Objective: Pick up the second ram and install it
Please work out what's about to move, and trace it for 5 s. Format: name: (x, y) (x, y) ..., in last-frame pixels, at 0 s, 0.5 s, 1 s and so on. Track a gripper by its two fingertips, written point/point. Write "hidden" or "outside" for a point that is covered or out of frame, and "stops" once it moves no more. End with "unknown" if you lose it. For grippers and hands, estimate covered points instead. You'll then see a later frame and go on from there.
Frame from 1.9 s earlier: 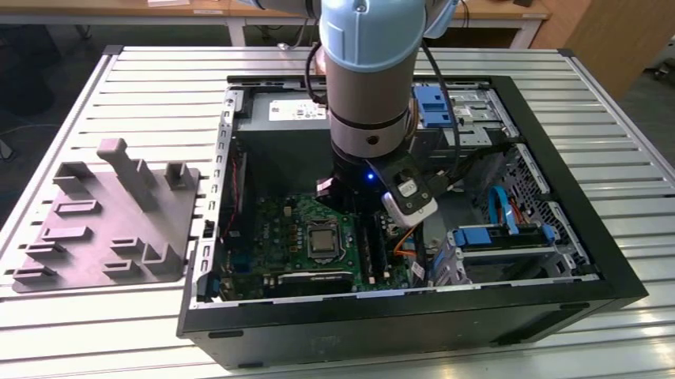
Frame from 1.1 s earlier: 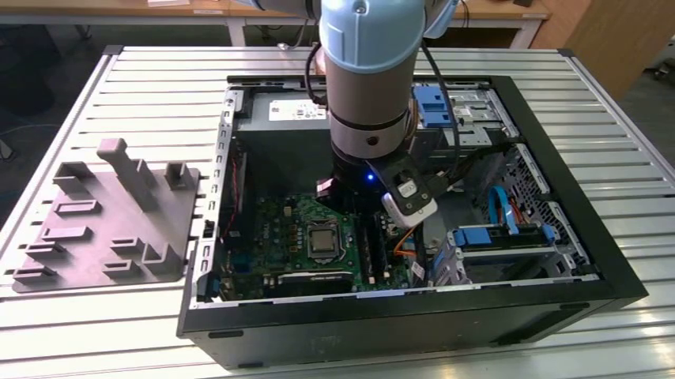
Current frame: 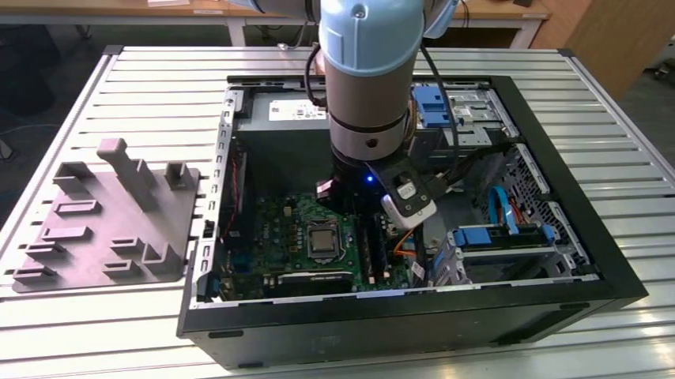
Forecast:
gripper: (367, 227)/(366, 228) (369, 227)/(363, 228) (372, 226)/(362, 226) (373, 218)/(363, 219) (374, 215)/(363, 216) (374, 215)/(364, 216) (369, 216)/(369, 216) stops

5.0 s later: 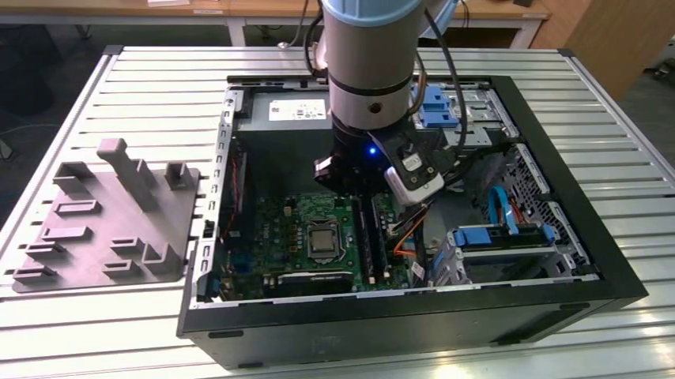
gripper: (368, 211)/(368, 211) (367, 207)/(367, 207) (366, 203)/(366, 203) stops

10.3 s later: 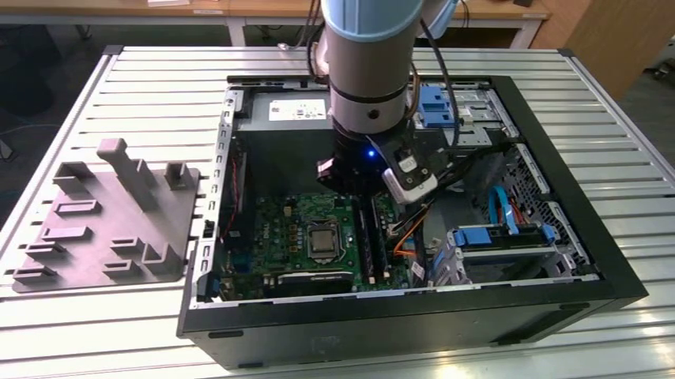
gripper: (367, 208)/(367, 208) (368, 215)/(368, 215) (369, 222)/(369, 222) (371, 230)/(371, 230) (372, 237)/(372, 237) (372, 239)/(372, 239) (372, 241)/(372, 241) stops

